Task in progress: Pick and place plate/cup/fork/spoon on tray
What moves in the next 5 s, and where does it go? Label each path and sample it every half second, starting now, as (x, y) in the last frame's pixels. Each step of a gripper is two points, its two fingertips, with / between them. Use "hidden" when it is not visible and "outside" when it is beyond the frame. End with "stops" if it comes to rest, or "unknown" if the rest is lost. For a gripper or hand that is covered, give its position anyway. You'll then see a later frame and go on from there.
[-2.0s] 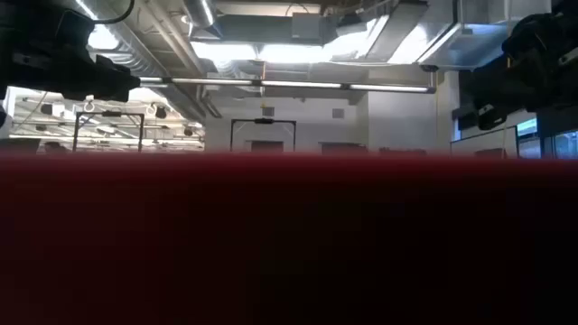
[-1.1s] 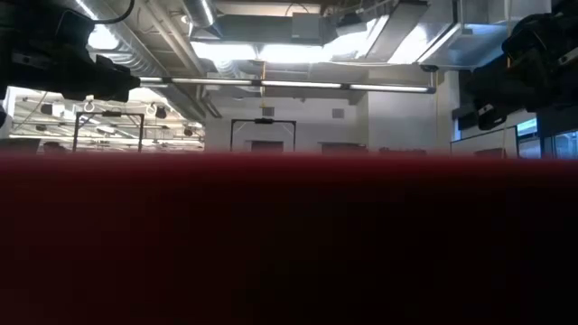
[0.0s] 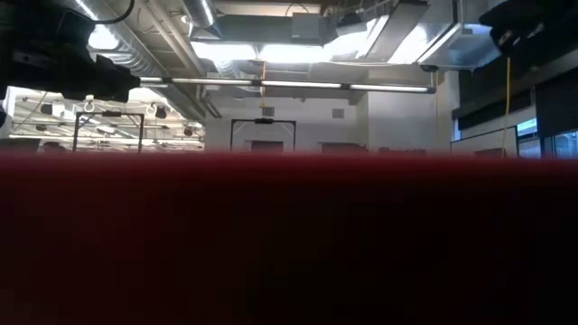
robot's left gripper: (138, 82)/(134, 81) (139, 80)/(137, 78) (140, 70)/(138, 68) (135, 56)/(132, 53) (154, 23)/(152, 20) (153, 25)/(151, 22) (153, 25)/(151, 23) (136, 26)/(133, 23) stops
robot's right gripper: (481, 20)/(481, 21) outside outside outside outside (497, 13)/(495, 26) (446, 51)/(446, 63) (365, 123)/(370, 135) (361, 180)/(365, 188) (363, 188)/(365, 196) (351, 206)/(353, 213)

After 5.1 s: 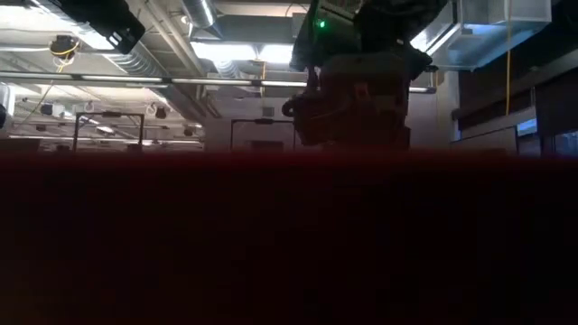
red plate: (289, 240) (289, 253) (260, 118) (266, 133) (291, 176) (300, 191) stops
robot's left gripper: (137, 24)/(134, 20) (137, 24)/(134, 20) (141, 29)/(138, 26) (149, 55)/(146, 54) (167, 52)/(165, 51) (168, 53)/(167, 52) (168, 54)/(167, 52) (168, 53)/(167, 52) (168, 53)/(167, 52) (168, 53)/(167, 52) (174, 53)/(173, 52)
robot's right gripper: (353, 216)/(356, 223) (335, 209)/(335, 210) (324, 130)/(325, 131) (320, 130)/(321, 130) (333, 165)/(333, 165) (348, 188)/(352, 189) (345, 184)/(351, 186) (373, 100)/(378, 101) (427, 86)/(434, 87) (456, 126)/(463, 124) (457, 137)/(464, 136)

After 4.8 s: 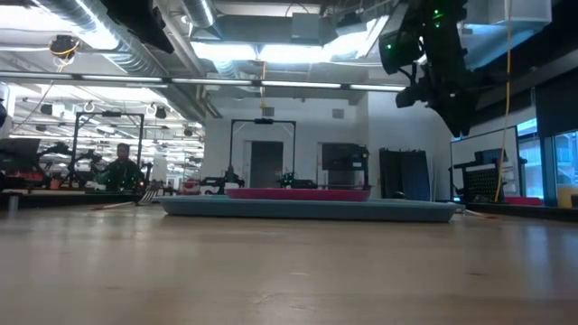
robot's left gripper: (173, 52)/(172, 50) (174, 53)/(173, 52) (174, 54)/(174, 53) (180, 55)/(179, 53) (193, 56)/(193, 55) (204, 57)/(203, 56) (206, 61)/(206, 61) stops
robot's right gripper: (457, 137)/(465, 135) (457, 135)/(464, 135) (440, 139)/(447, 139) (440, 142)/(448, 141) (460, 161)/(468, 159) (462, 190)/(470, 190) (466, 195)/(474, 194) (468, 214)/(475, 212) (468, 216)/(475, 214) (470, 217)/(472, 217) (465, 212)/(465, 212)

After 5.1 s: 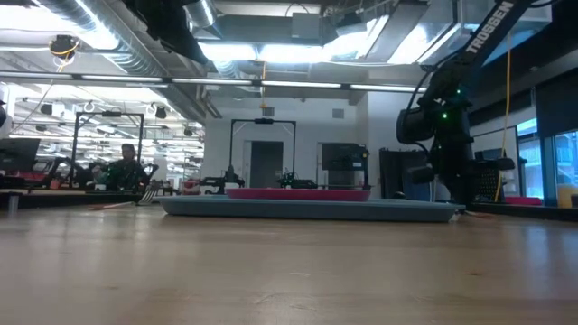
orange-handled spoon: (471, 212) (464, 209) (431, 185) (407, 165) (405, 179) (391, 200) stops
robot's right gripper: (464, 212)/(464, 212) (456, 209)/(456, 209) (423, 184)/(423, 184) (400, 165)/(400, 165) (396, 178)/(396, 178) (380, 200)/(380, 200) (387, 199)/(387, 199) (385, 196)/(385, 196) (388, 209)/(388, 209) (381, 211)/(384, 210) (379, 203)/(384, 200)

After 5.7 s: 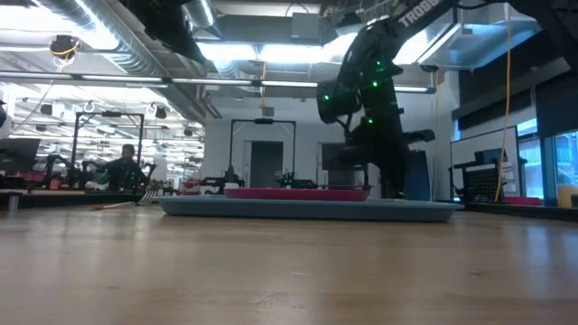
orange-handled spoon: (393, 204) (393, 204) (392, 204) (388, 204) (383, 203) stops
robot's right gripper: (398, 192)/(398, 192) (418, 210)/(418, 209) (415, 212)/(415, 212) (406, 214)/(406, 214) (403, 213)/(403, 213) (407, 203)/(407, 203) (406, 204)/(406, 204) (412, 209)/(412, 209) (403, 210)/(403, 210) (406, 212)/(406, 212) (394, 214)/(394, 214)

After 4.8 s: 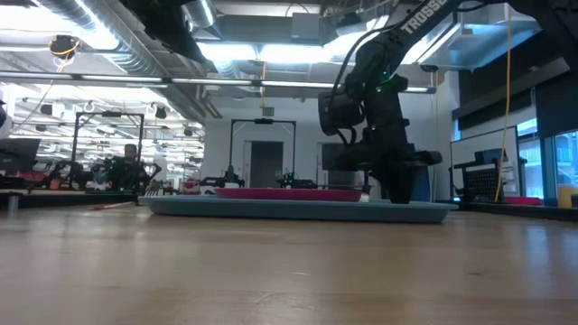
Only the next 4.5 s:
robot's right gripper: (402, 213)/(402, 213) (399, 208)/(399, 208) (402, 199)/(402, 199) (398, 206)/(398, 206) (401, 210)/(401, 210) (398, 214)/(398, 214) (390, 215)/(390, 215) (385, 214)/(385, 214) (371, 207)/(371, 207) (341, 153)/(341, 153)

